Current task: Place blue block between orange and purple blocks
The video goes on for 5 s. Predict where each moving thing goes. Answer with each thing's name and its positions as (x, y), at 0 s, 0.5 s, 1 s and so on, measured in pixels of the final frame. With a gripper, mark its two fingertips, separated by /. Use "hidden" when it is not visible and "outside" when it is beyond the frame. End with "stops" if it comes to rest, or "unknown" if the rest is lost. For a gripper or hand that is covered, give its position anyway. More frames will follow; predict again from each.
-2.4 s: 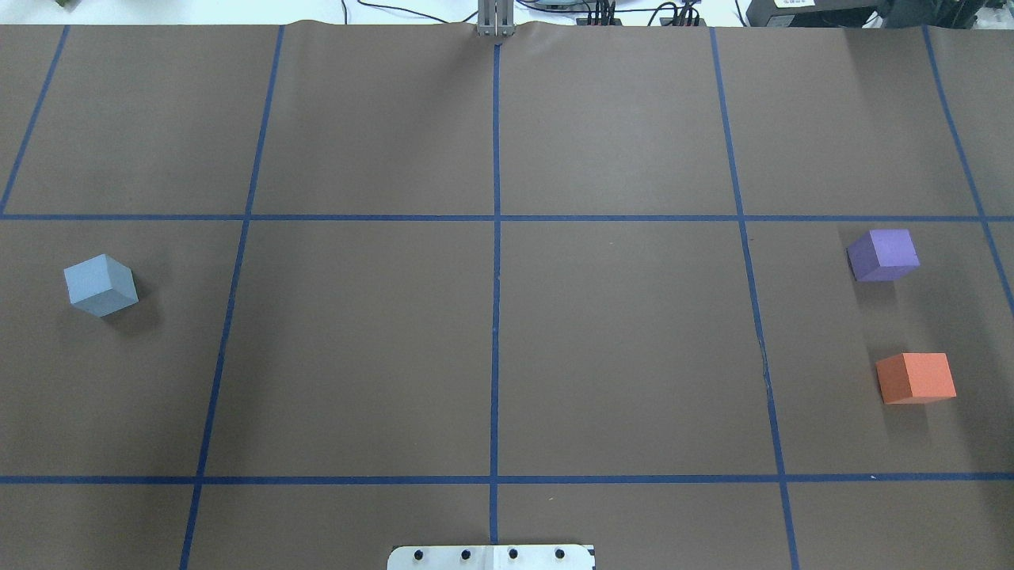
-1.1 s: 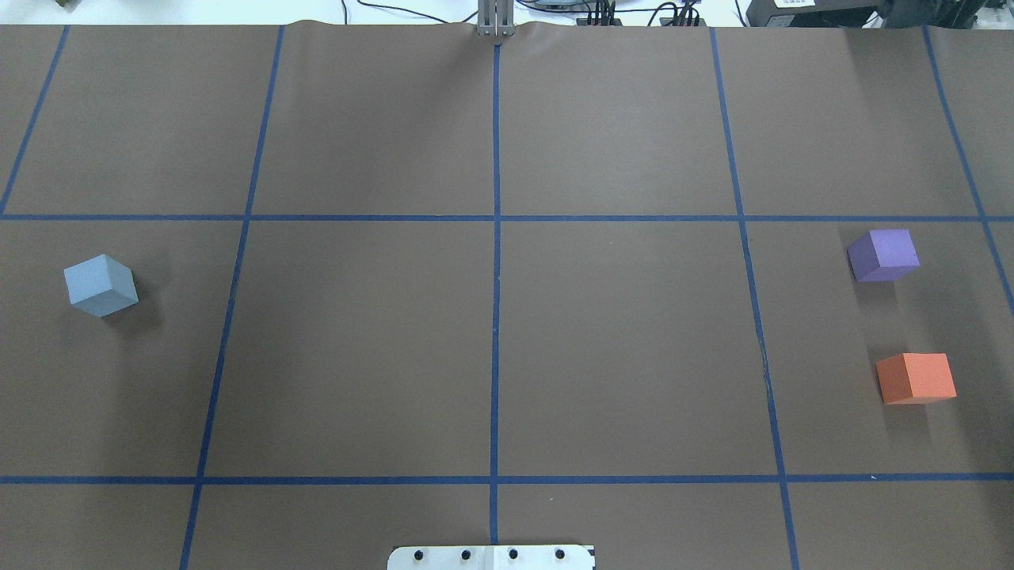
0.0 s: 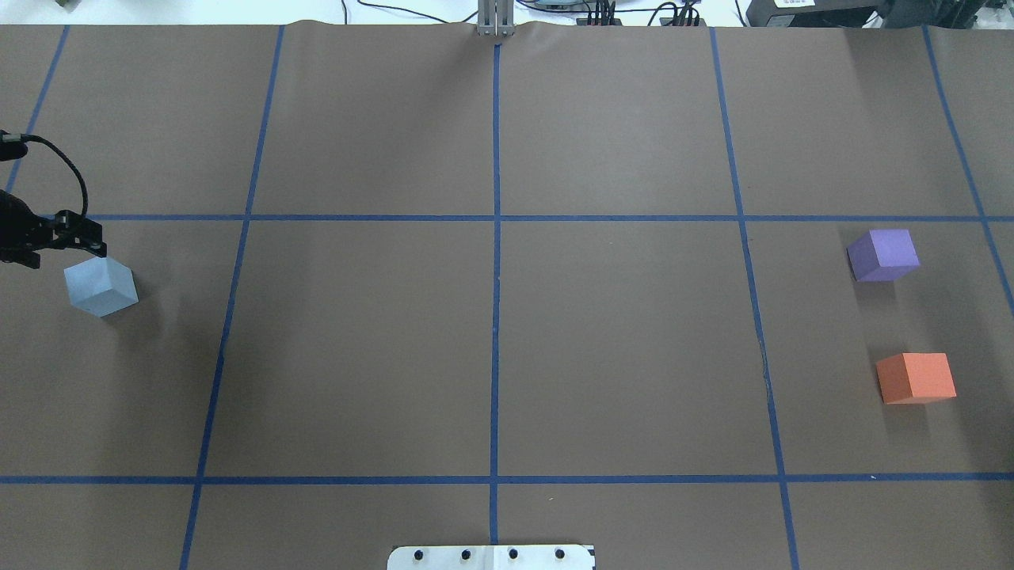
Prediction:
light blue block: (100, 285) (100, 285) (99, 286) (128, 286) (216, 279) (304, 272) (398, 276) (439, 292) (479, 308) (490, 312) (490, 312)
robot's left gripper: (37, 260)/(100, 251) (51, 290)/(114, 280) (63, 304)/(123, 296) (96, 299)/(132, 297) (139, 271)/(173, 270) (250, 259)/(285, 259) (390, 292)/(425, 291) (466, 308)/(500, 306) (470, 319)/(511, 317) (448, 284)/(508, 281) (312, 234)/(376, 241)

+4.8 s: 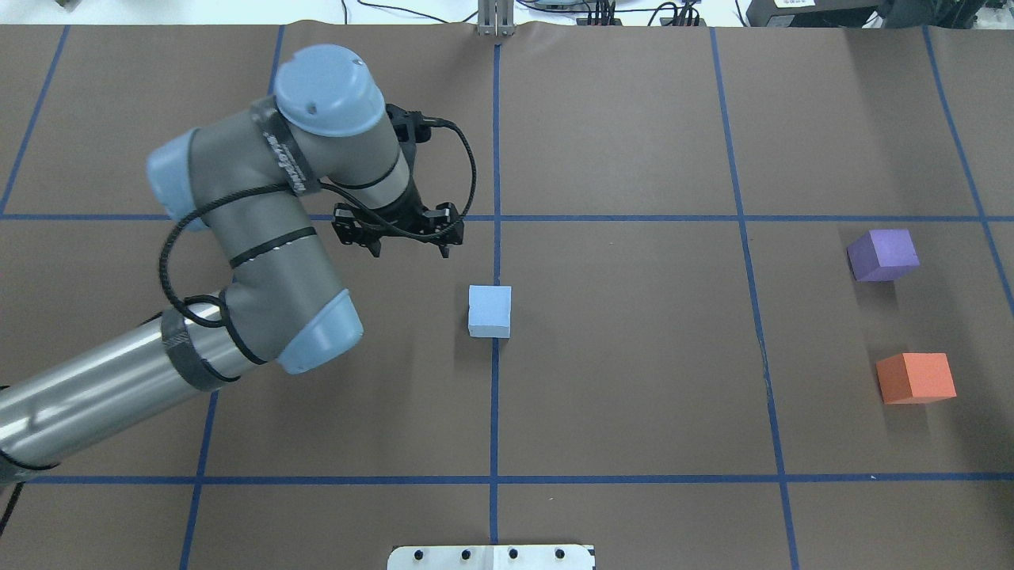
light blue block: (490, 312) (490, 312) (490, 312) (490, 312) (490, 312) (490, 312) (490, 312) (520, 296) (556, 279) (684, 267) (846, 257)
robot's left gripper: (380, 251)/(442, 253) (186, 206)/(249, 224) outside outside outside outside outside outside outside stops
robot's right gripper: outside (944, 253)/(1002, 254) (772, 262)/(833, 268) (594, 299)/(660, 303) (489, 302)/(554, 305) (461, 302)/(522, 307) (464, 318)/(522, 321) (467, 320)/(519, 322) (509, 295)/(545, 298) (643, 243)/(681, 244) (825, 246)/(862, 243)

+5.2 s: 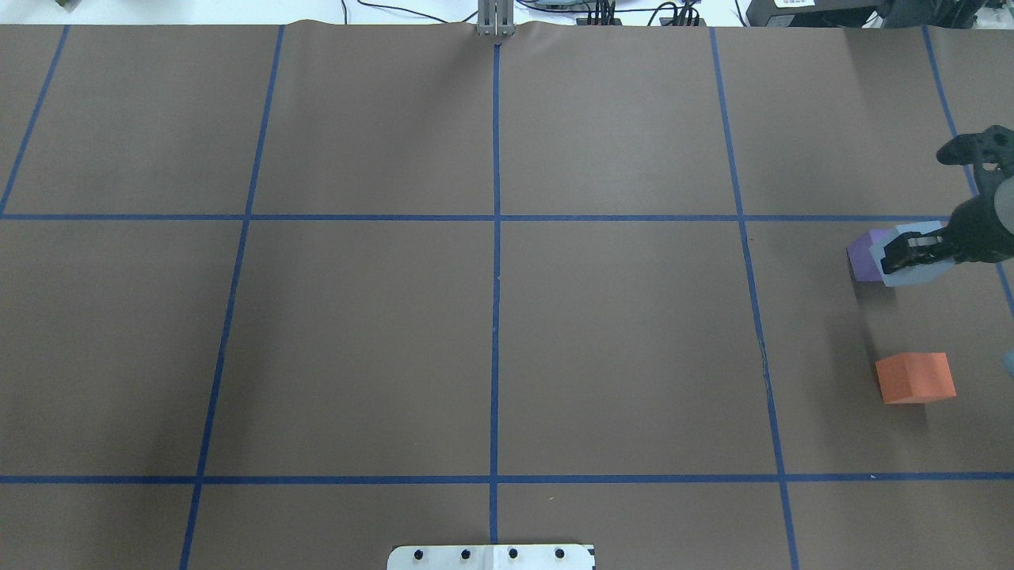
light blue block: (911, 253) (919, 282) (917, 305) (904, 316) (899, 317) stops
robot's right gripper: (877, 268)/(914, 266) (909, 301)/(944, 305) (882, 315)/(917, 318) (872, 327)/(906, 328) (866, 326)/(906, 327) (874, 312)/(930, 310) (966, 280)/outside outside outside stops

